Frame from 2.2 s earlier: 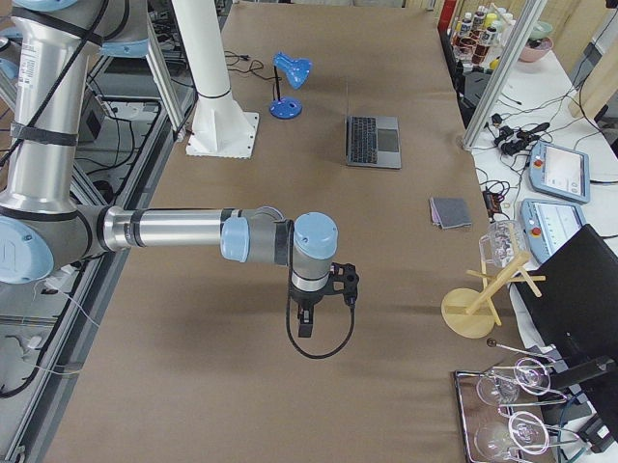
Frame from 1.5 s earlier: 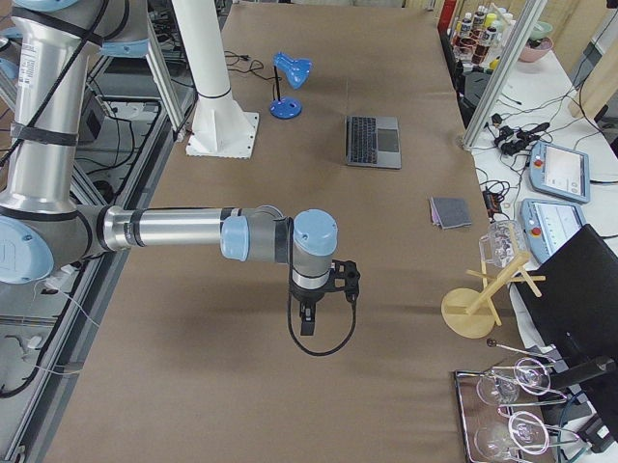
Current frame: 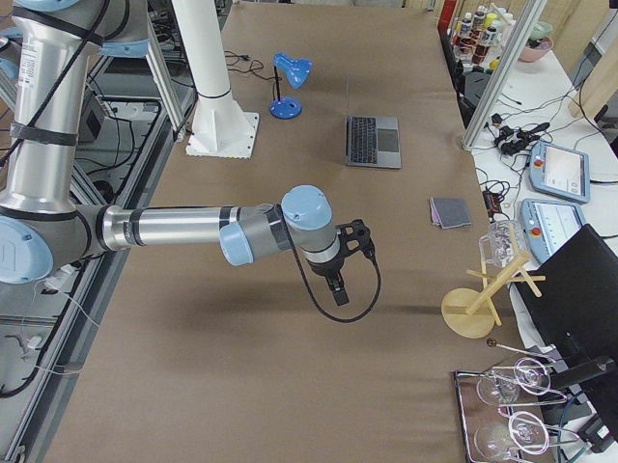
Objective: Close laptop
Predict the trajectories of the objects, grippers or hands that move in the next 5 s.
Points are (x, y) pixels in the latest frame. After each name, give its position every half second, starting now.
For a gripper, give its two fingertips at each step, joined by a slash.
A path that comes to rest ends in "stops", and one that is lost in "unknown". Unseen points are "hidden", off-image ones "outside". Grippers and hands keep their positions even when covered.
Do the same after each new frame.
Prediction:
robot's left gripper: outside outside outside outside (362, 13)/(361, 13) (353, 37)/(353, 37) (343, 55)/(343, 55) (333, 71)/(333, 71) (329, 80)/(329, 80) stops
robot's right gripper: (331, 268)/(343, 298) (329, 257)/(339, 289) (330, 252)/(338, 283) (335, 231)/(340, 257) (341, 213)/(341, 215) (338, 183)/(338, 183) (329, 154)/(329, 154) (317, 139)/(317, 139) (320, 125)/(320, 125) (323, 124)/(323, 124) (329, 123)/(329, 123)

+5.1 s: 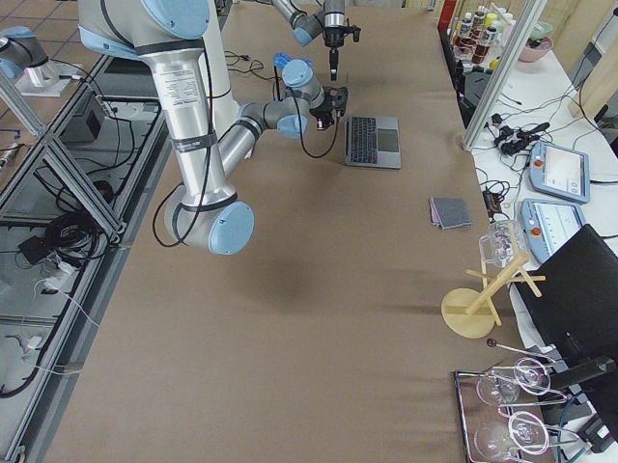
robot's left gripper: (334, 82)/(334, 82) (336, 84)/(336, 84) (339, 86)/(339, 86) (347, 87)/(347, 87) (361, 86)/(361, 86) (373, 94)/(373, 94) (382, 100)/(382, 100) (390, 108)/(390, 108) (392, 111)/(392, 111) (391, 108)/(391, 108) (380, 93)/(380, 94)
robot's right gripper: (332, 123)/(332, 123) (340, 125)/(340, 125) (347, 128)/(347, 128) (355, 128)/(355, 128) (365, 132)/(365, 132) (374, 137)/(374, 137) (379, 141)/(379, 141) (384, 150)/(384, 150) (388, 158)/(388, 158) (388, 155)/(388, 155) (388, 168)/(388, 170)

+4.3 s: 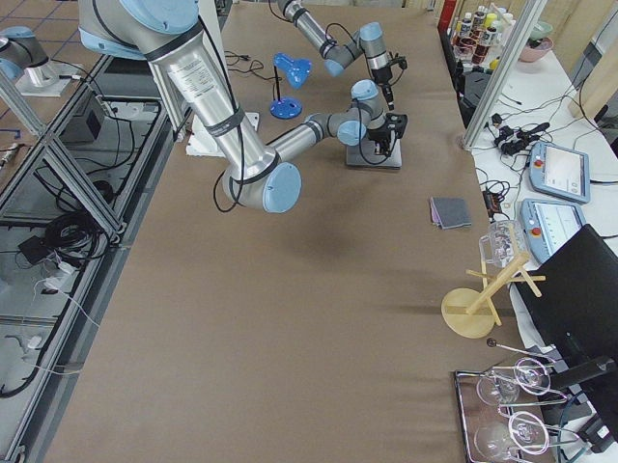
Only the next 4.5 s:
robot's left gripper: (392, 110)/(392, 110) (384, 101)/(384, 101) (377, 71)/(376, 76) (377, 17)/(372, 27) outside/(356, 0) outside outside outside outside outside
robot's right gripper: (388, 156)/(388, 156) (386, 162)/(386, 162) (394, 183)/(395, 194) (389, 241)/(395, 267) (345, 296)/(351, 328) (303, 329)/(304, 365) (300, 328)/(300, 364) (302, 316)/(301, 352) (303, 306)/(302, 341) (301, 305)/(301, 340)

